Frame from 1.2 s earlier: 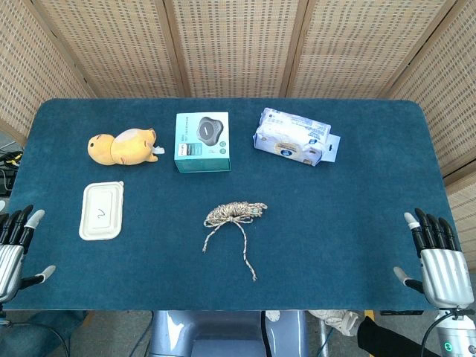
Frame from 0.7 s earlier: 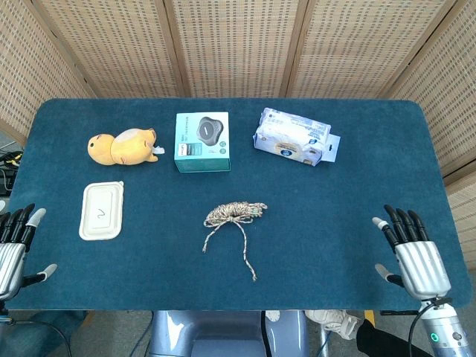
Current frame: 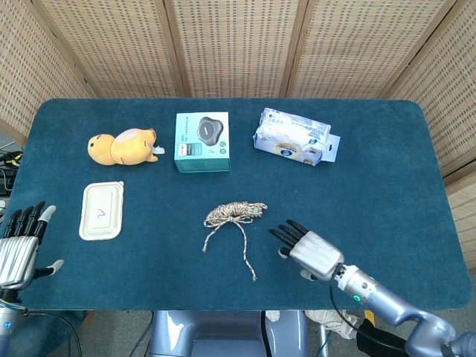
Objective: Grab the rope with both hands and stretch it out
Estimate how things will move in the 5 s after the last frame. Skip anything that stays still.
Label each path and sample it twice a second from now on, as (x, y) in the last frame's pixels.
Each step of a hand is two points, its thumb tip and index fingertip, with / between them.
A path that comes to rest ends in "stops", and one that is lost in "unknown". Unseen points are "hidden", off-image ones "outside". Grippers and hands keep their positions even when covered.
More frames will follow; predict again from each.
left robot hand: (62, 262)/(54, 208) (65, 261)/(58, 208) (65, 262)/(59, 208) (66, 262)/(60, 208) (66, 262)/(61, 208) (67, 262)/(61, 208) (70, 261)/(66, 207) (94, 253)/(101, 205) (148, 242)/(166, 213) (199, 242)/(212, 231) (208, 245)/(218, 239)
right robot hand: (302, 273)/(281, 254) (249, 271)/(245, 266) (245, 268)/(241, 265) (246, 266)/(242, 263) (247, 264)/(244, 261) (248, 264)/(244, 261) (255, 258)/(251, 254) (272, 248)/(267, 241) (282, 240)/(277, 232) (282, 238)/(276, 229) (280, 237)/(275, 228)

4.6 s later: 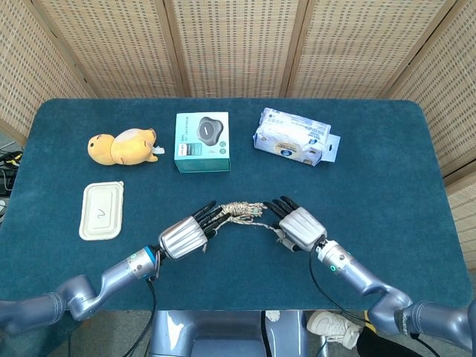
beige braided rope bundle: (237, 216) (237, 216) (237, 216) (237, 216) (237, 216) (237, 216) (238, 215) (233, 210) (222, 205) (211, 200) (206, 199)
left robot hand: (203, 243)/(216, 233) (209, 246)/(219, 241) (213, 248)/(222, 246) (216, 248)/(222, 246) (217, 248)/(222, 247) (217, 248)/(222, 247) (210, 240)/(214, 239) (159, 208)/(164, 205) (125, 207)/(130, 199) (98, 215)/(102, 181) (59, 239)/(50, 185)
right robot hand: (281, 237)/(276, 228) (280, 237)/(275, 228) (280, 237)/(275, 228) (281, 237)/(275, 228) (281, 237)/(276, 228) (282, 237)/(277, 228) (284, 236)/(279, 227) (308, 218)/(304, 209) (336, 214)/(332, 205) (354, 220)/(349, 187) (376, 237)/(378, 187)

